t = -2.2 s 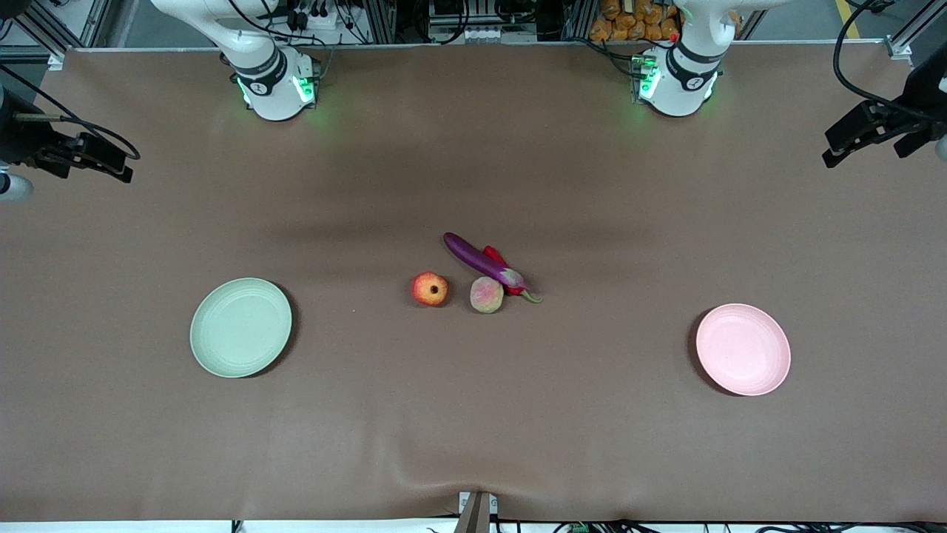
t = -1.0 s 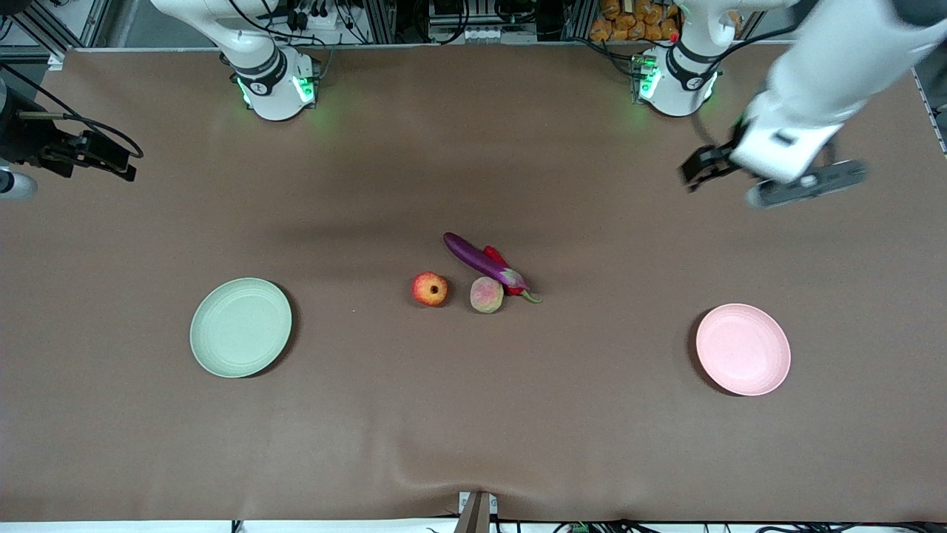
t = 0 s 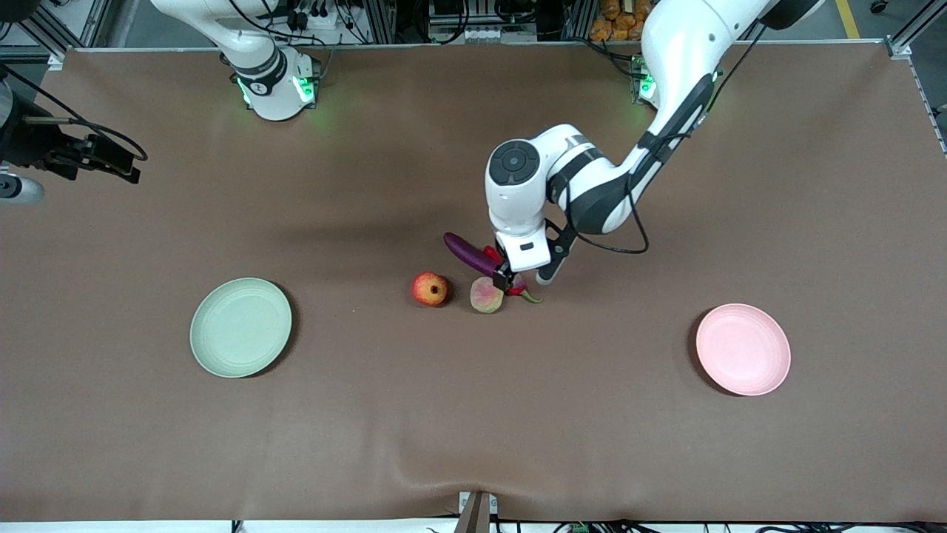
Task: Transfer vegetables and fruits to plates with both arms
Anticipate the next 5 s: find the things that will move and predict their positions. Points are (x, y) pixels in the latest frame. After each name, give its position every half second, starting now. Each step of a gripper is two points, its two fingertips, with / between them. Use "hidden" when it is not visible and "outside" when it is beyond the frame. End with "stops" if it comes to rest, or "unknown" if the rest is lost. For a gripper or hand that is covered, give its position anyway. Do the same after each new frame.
purple eggplant: (485, 264) (485, 264) (485, 264) (485, 264) (496, 269) (562, 286) (661, 309) (727, 325) (741, 334) stops
robot's left gripper: (509, 284)/(529, 250) (499, 288)/(518, 256) (502, 290)/(518, 262) (506, 288)/(518, 268) (513, 290)/(520, 279) (579, 313)/(589, 301) (691, 353)/(704, 345) (746, 367)/(759, 362) (762, 375)/(773, 369) (754, 381)/(784, 366) (705, 365)/(738, 341)
robot's right gripper: (79, 175)/(136, 178) (80, 176)/(137, 179) (83, 178)/(140, 181) (84, 179)/(140, 182) (84, 179)/(140, 182) (104, 189)/(159, 191) (222, 248)/(266, 252) (331, 273)/(368, 285) (373, 268)/(404, 286) (383, 276)/(413, 295) (400, 277)/(428, 296)

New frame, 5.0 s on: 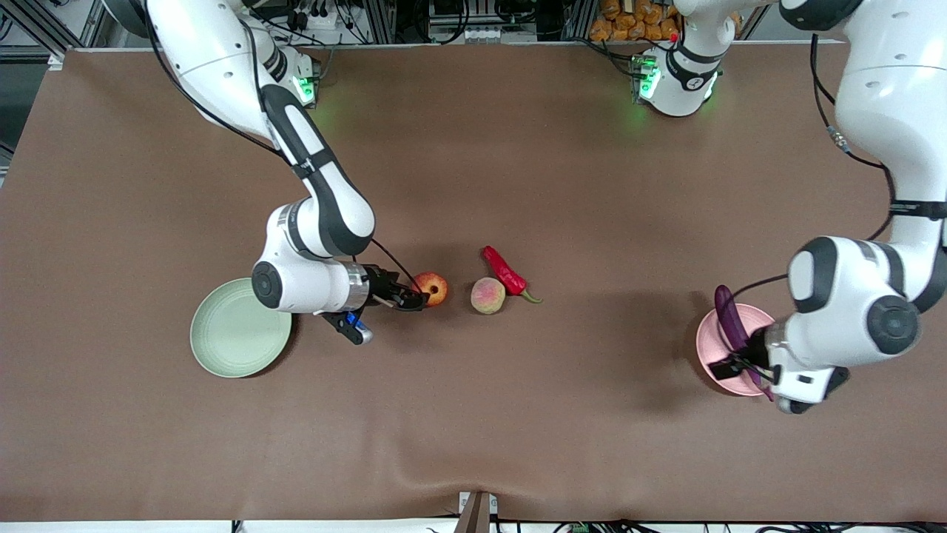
red chili pepper: (506, 274) (506, 274) (506, 274) (506, 274) (506, 274) (507, 274) (529, 280) (632, 294) (733, 309) (808, 323) (823, 336)
red-orange pomegranate: (429, 289) (429, 289) (428, 290) (418, 294) (338, 308) (240, 307) (210, 317) (221, 332) (215, 332) (213, 335) (219, 341)
robot's left gripper: (712, 368)/(745, 345) (620, 332)/(648, 302) (560, 314)/(582, 283) (517, 296)/(539, 267) (513, 296)/(534, 268) (508, 290)/(521, 273) (529, 294)/(539, 282) (636, 314)/(650, 304) (743, 330)/(760, 322) (807, 343)/(825, 337) (817, 353)/(835, 350)
robot's right gripper: (398, 277)/(427, 296) (413, 274)/(440, 293) (415, 278)/(441, 297) (412, 287)/(436, 304) (327, 301)/(352, 316) (227, 304)/(250, 310) (195, 319)/(221, 317) (196, 336)/(226, 331) (281, 338)/(316, 335) (404, 312)/(443, 313) (460, 298)/(497, 299)

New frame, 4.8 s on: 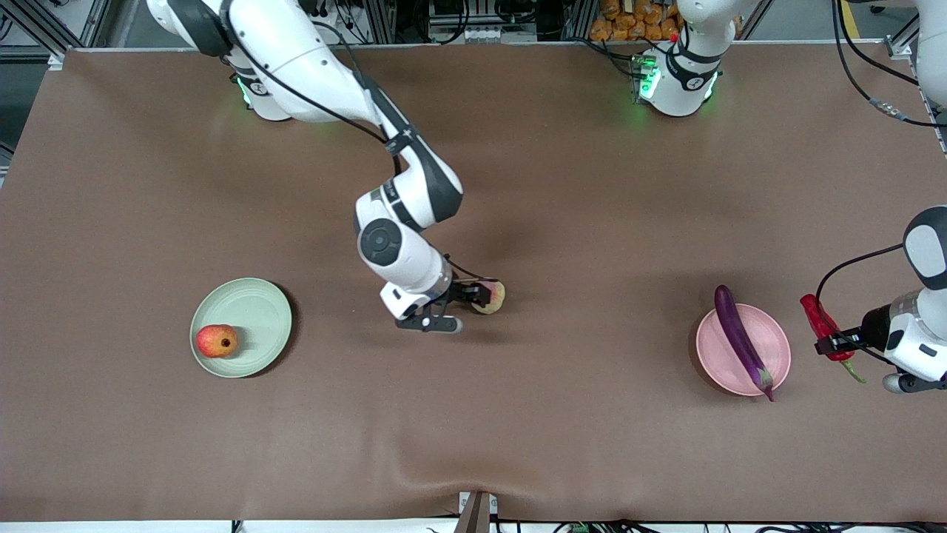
red chili pepper: (826, 332) (818, 345) (805, 349) (792, 349) (778, 351) (766, 350) stops
pale pink-green peach: (487, 295) (487, 295) (474, 311) (366, 337) (281, 345) (257, 334) (253, 328) (257, 339) stops
robot's left gripper: (820, 350)/(838, 346) (811, 359)/(829, 358) (798, 364)/(816, 363) (788, 365)/(805, 363) (774, 369)/(789, 364) (758, 373)/(793, 358) (796, 327)/(844, 314) (812, 240)/(873, 227) (791, 204)/(853, 194) (793, 179)/(854, 168) (812, 169)/(875, 158)
robot's right gripper: (444, 302)/(482, 303) (468, 297)/(505, 296) (457, 312)/(487, 313) (361, 347)/(391, 352) (243, 347)/(271, 346) (235, 335)/(260, 331) (227, 340)/(258, 332) (182, 349)/(220, 337) (84, 297)/(135, 285) (79, 228)/(131, 224) (61, 208)/(116, 205)

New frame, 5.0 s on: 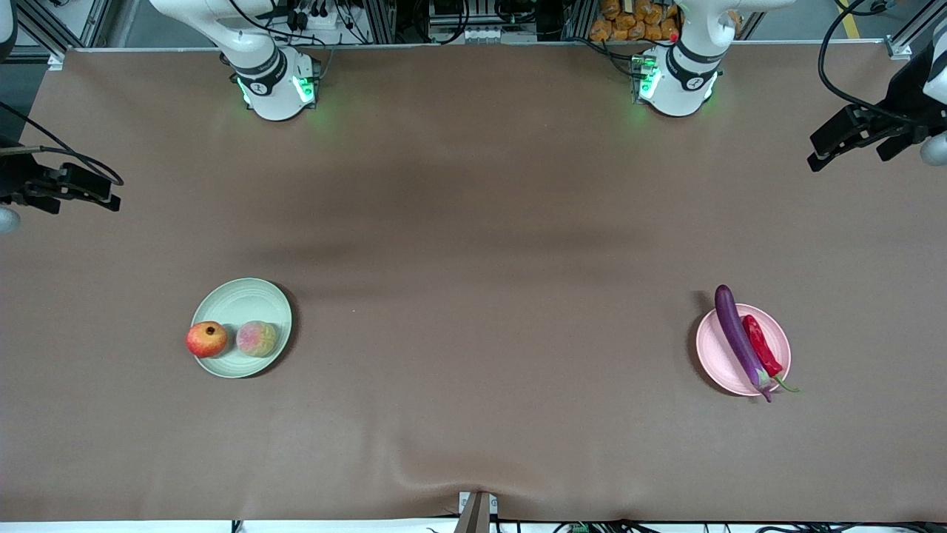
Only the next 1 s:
robot's right gripper: (62, 209)/(117, 206) (48, 189)/(104, 187) (47, 176)/(104, 177)

